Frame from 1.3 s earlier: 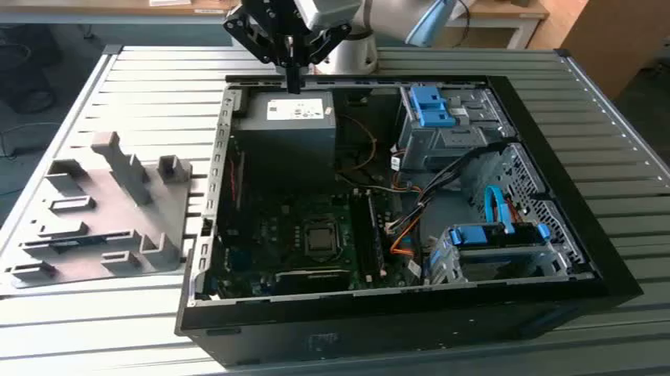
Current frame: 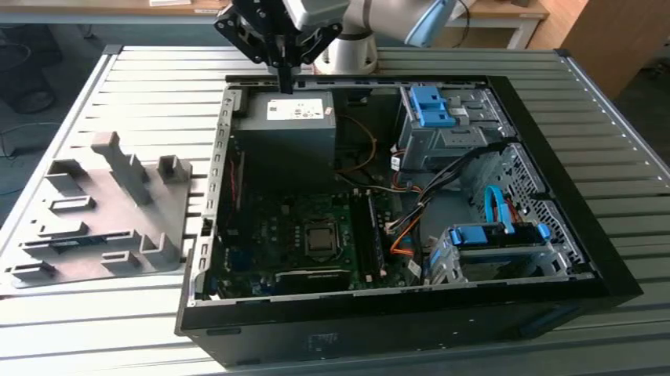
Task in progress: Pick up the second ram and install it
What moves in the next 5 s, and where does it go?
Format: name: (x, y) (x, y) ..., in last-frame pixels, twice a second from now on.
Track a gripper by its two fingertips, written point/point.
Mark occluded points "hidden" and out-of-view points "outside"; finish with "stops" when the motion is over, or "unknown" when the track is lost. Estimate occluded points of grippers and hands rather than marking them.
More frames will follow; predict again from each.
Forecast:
gripper: (287, 91)/(287, 91) (281, 91)/(281, 91) (275, 91)/(274, 91) (270, 92)/(270, 92) (266, 92)/(266, 92) (258, 92)/(258, 92) (251, 92)/(251, 93) (245, 93)/(244, 93) (238, 93)/(238, 93) (231, 93)/(231, 93) (222, 94)/(222, 94)

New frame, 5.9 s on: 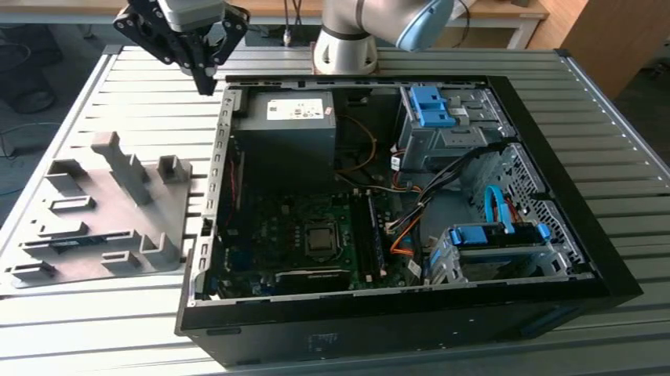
gripper: (208, 94)/(208, 94) (201, 95)/(201, 95) (194, 95)/(194, 95) (187, 95)/(187, 95) (180, 96)/(180, 96) (173, 96)/(173, 96) (167, 96)/(167, 96) (161, 97)/(161, 97) (156, 97)/(156, 97) (151, 97)/(150, 97) (145, 97)/(145, 97)

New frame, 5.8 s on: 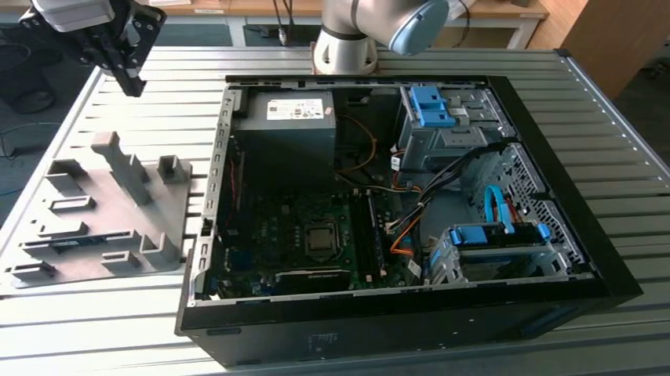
gripper: (136, 98)/(136, 98) (130, 98)/(130, 98) (125, 98)/(125, 98) (120, 99)/(119, 99) (114, 99)/(113, 99) (107, 99)/(106, 99) (100, 100)/(100, 100) (96, 100)/(96, 100) (92, 101)/(92, 101) (88, 103)/(88, 103) (83, 105)/(83, 105)

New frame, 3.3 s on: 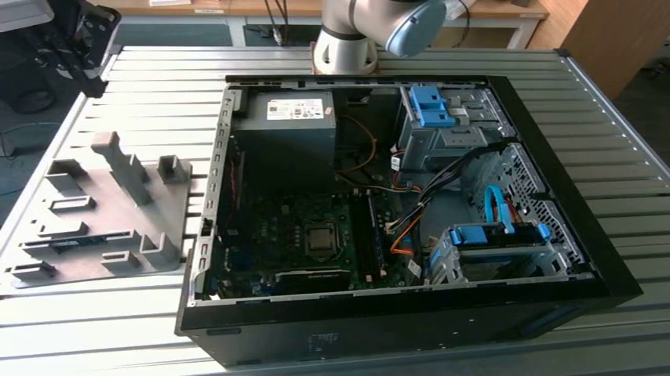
gripper: (98, 100)/(98, 100) (93, 101)/(93, 101) (89, 102)/(89, 102) (85, 104)/(85, 104) (81, 108)/(81, 108) (78, 116)/(77, 116) (72, 121)/(71, 121) (63, 126)/(63, 126) (55, 130)/(55, 130) (52, 134)/(52, 134) (51, 138)/(51, 138)

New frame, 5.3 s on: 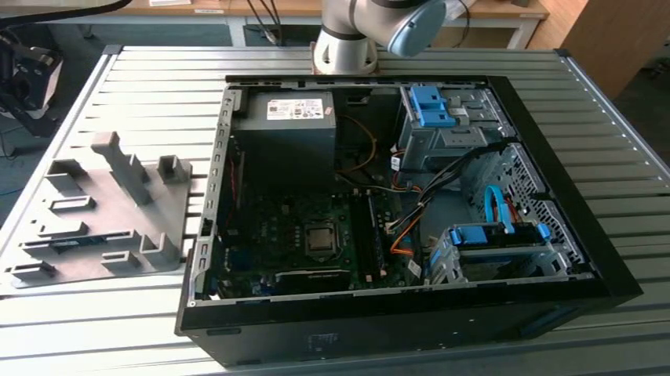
gripper: (49, 139)/(49, 139) (46, 142)/(46, 142) (41, 144)/(40, 144) (36, 147)/(35, 147) (35, 150)/(35, 150) (34, 154)/(34, 154) (32, 158)/(31, 158) (31, 161)/(31, 161) (34, 165)/(34, 165) (38, 169)/(38, 169) (42, 174)/(42, 174)

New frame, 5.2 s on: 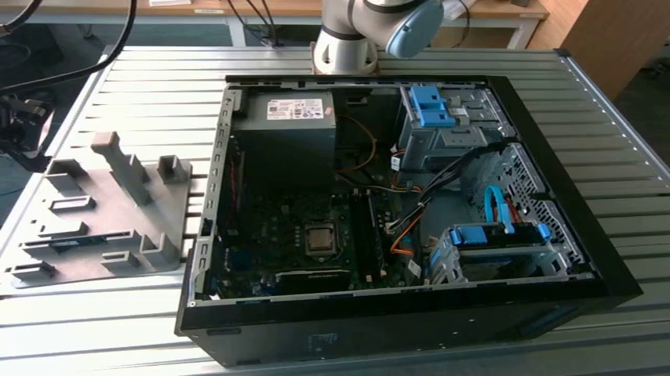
gripper: (44, 175)/(44, 175) (47, 178)/(47, 178) (50, 181)/(50, 181) (53, 184)/(53, 184) (56, 187)/(56, 187) (59, 190)/(59, 190) (62, 193)/(62, 193) (65, 196)/(65, 196) (68, 199)/(68, 199) (71, 202)/(71, 202) (74, 205)/(74, 205)

